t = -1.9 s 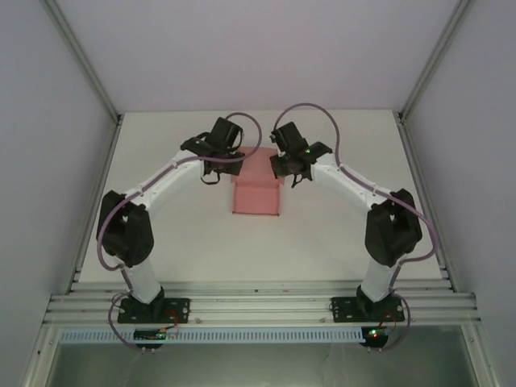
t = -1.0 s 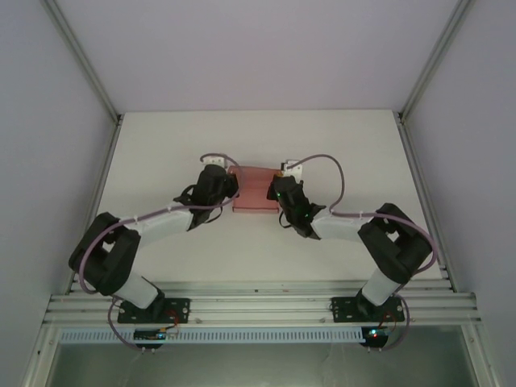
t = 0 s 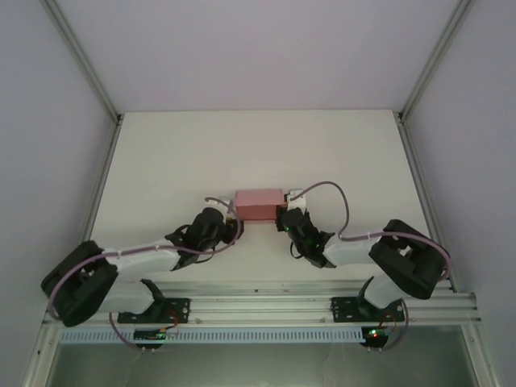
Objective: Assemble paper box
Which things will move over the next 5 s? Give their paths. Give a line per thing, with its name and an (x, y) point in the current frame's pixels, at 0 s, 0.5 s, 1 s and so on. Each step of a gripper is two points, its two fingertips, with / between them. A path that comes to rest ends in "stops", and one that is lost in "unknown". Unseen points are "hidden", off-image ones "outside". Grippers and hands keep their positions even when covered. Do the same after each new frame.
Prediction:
pink paper box: (260, 206) (259, 206) (259, 206) (262, 206) (261, 206) (257, 203) (257, 202) (267, 197) (277, 203) (279, 211) (277, 210)
robot's left gripper: (232, 216)/(241, 218) (209, 206)/(236, 210) (211, 195)/(235, 188) (229, 201)/(245, 193) (239, 196)/(245, 193) (236, 197)/(237, 196) (236, 197)/(238, 196) (222, 171)/(239, 170) (247, 185)/(264, 211) (257, 194)/(268, 223) (262, 199)/(268, 214)
robot's right gripper: (280, 203)/(285, 202) (270, 212)/(296, 204) (276, 173)/(303, 171) (275, 207)/(290, 207) (274, 202)/(296, 203) (275, 195)/(295, 203) (265, 193)/(273, 200) (275, 188)/(280, 195) (289, 195)/(294, 206) stops

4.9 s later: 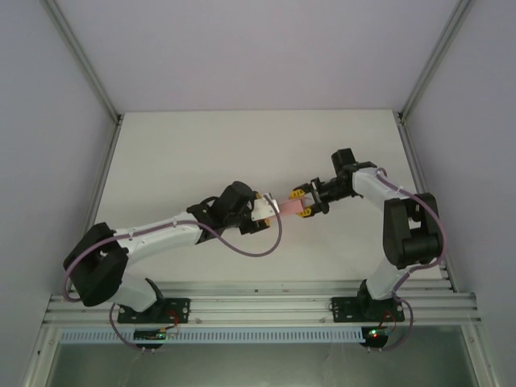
pink paper box: (279, 210) (270, 208) (262, 209) stops
robot's left gripper: (262, 197)/(268, 215) (255, 197)/(259, 208) (243, 206)/(246, 216) (244, 210)/(246, 220) (244, 210)/(246, 220) (243, 210)/(245, 220) (244, 210)/(246, 220) (245, 208)/(248, 218) stops
robot's right gripper: (290, 199)/(294, 211) (301, 178)/(316, 200) (295, 194)/(312, 182) (281, 195)/(290, 184) (279, 190)/(284, 184) (278, 194)/(283, 187) (279, 199)/(282, 194) (280, 192)/(281, 192) (282, 193)/(282, 193) stops

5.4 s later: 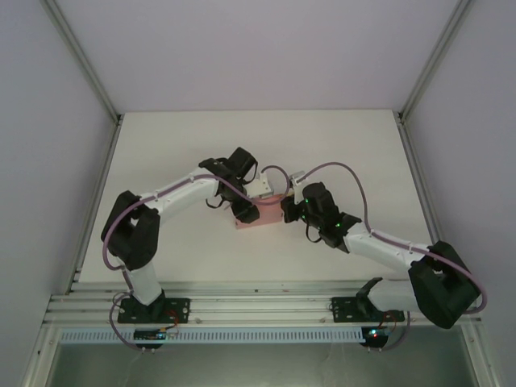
robot's left gripper: (249, 196)/(255, 213) (223, 182)/(243, 198) (223, 202)/(231, 207) (226, 203)/(232, 206) (231, 199)/(231, 199) (231, 198)/(231, 198) (231, 199)/(231, 199) (234, 198)/(234, 198) (233, 199)/(237, 199) (216, 202)/(243, 212) (216, 199)/(238, 197)
robot's right gripper: (281, 196)/(282, 196) (281, 196)/(281, 196) (280, 196)/(280, 196) (279, 197)/(279, 197) (278, 199)/(279, 199) (278, 200)/(278, 200) (277, 205)/(278, 205) (270, 209)/(288, 200) (277, 197)/(293, 196) (277, 197)/(291, 198) (274, 197)/(286, 198)

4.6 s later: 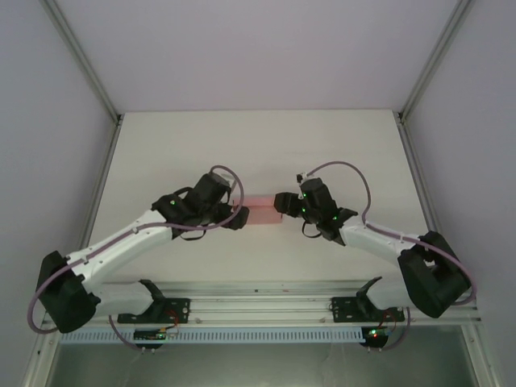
pink paper box: (258, 210) (257, 208) (256, 207) (256, 207) (256, 206) (256, 206) (259, 203) (263, 198) (267, 192) stops
robot's left gripper: (214, 199)/(242, 209) (221, 203)/(237, 201) (233, 199)/(233, 199) (219, 194)/(238, 191) (168, 179)/(196, 171) (156, 187)/(185, 178) (154, 186)/(183, 178) (152, 188)/(181, 179) (152, 188)/(181, 179) (152, 187)/(181, 180) (147, 190)/(176, 187)
robot's right gripper: (277, 198)/(290, 199) (274, 198)/(285, 199) (277, 197)/(279, 197) (273, 193)/(285, 194) (258, 189)/(272, 167) (255, 211)/(251, 186) (256, 206)/(254, 196) (263, 183)/(263, 173) (266, 206)/(266, 180) (267, 199)/(276, 169) (339, 192)/(367, 192)

